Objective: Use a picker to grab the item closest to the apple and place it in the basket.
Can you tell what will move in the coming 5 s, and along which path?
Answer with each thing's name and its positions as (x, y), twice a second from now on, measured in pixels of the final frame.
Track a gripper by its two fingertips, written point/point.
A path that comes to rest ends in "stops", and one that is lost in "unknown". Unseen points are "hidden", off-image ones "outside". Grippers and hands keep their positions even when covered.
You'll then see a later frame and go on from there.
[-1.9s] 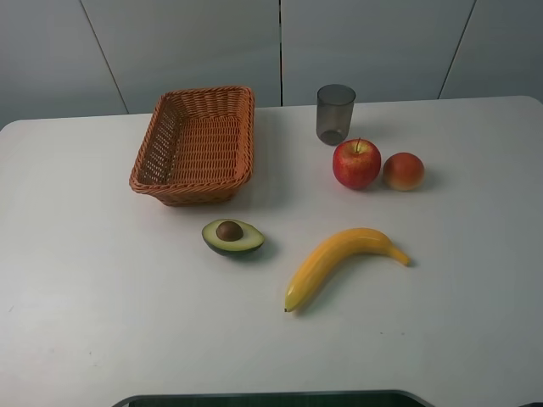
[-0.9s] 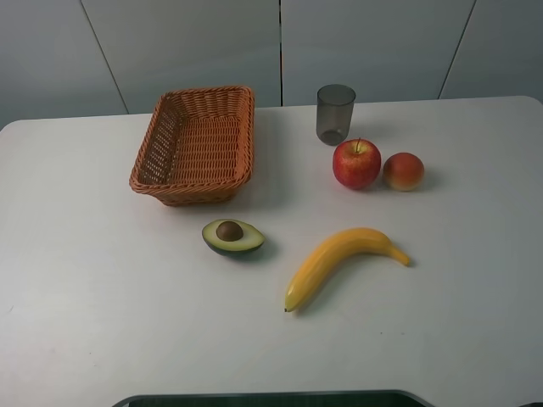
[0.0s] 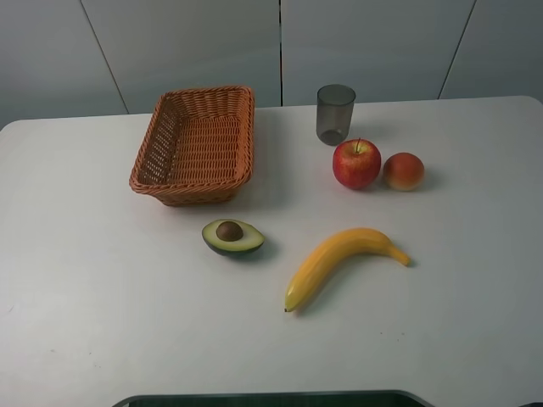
orange-red peach: (404, 171) (404, 171) (404, 171) (404, 171) (404, 171) (404, 171) (404, 171) (404, 171) (404, 171) (408, 166) (414, 157)
black robot gripper: outside outside (474, 138)/(471, 132) (428, 169)/(427, 162) (408, 177)/(409, 161) (397, 186)/(404, 162) (396, 193)/(405, 164) (396, 196)/(405, 165) (395, 197)/(405, 167) (401, 190)/(410, 161) (408, 178)/(419, 154)

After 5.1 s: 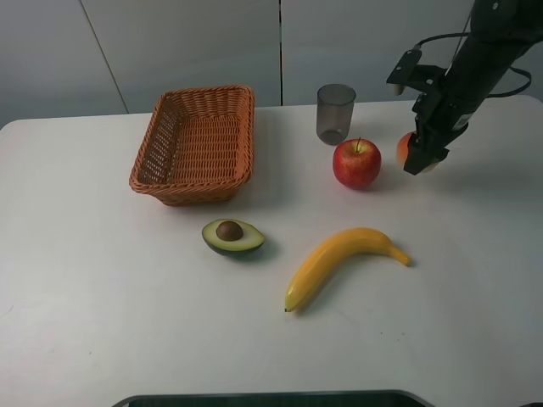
orange-red peach: (418, 152) (398, 116) (292, 90) (228, 100) (203, 128) (204, 144) (204, 151) stops
black robot gripper: (410, 172)/(425, 151) (373, 133)/(416, 115) (269, 105)/(311, 93) (208, 113)/(246, 102) (184, 137)/(222, 124) (181, 149)/(229, 131) (179, 137)/(234, 120) (249, 116)/(307, 100) (359, 110)/(405, 96) (476, 119)/(496, 108) outside

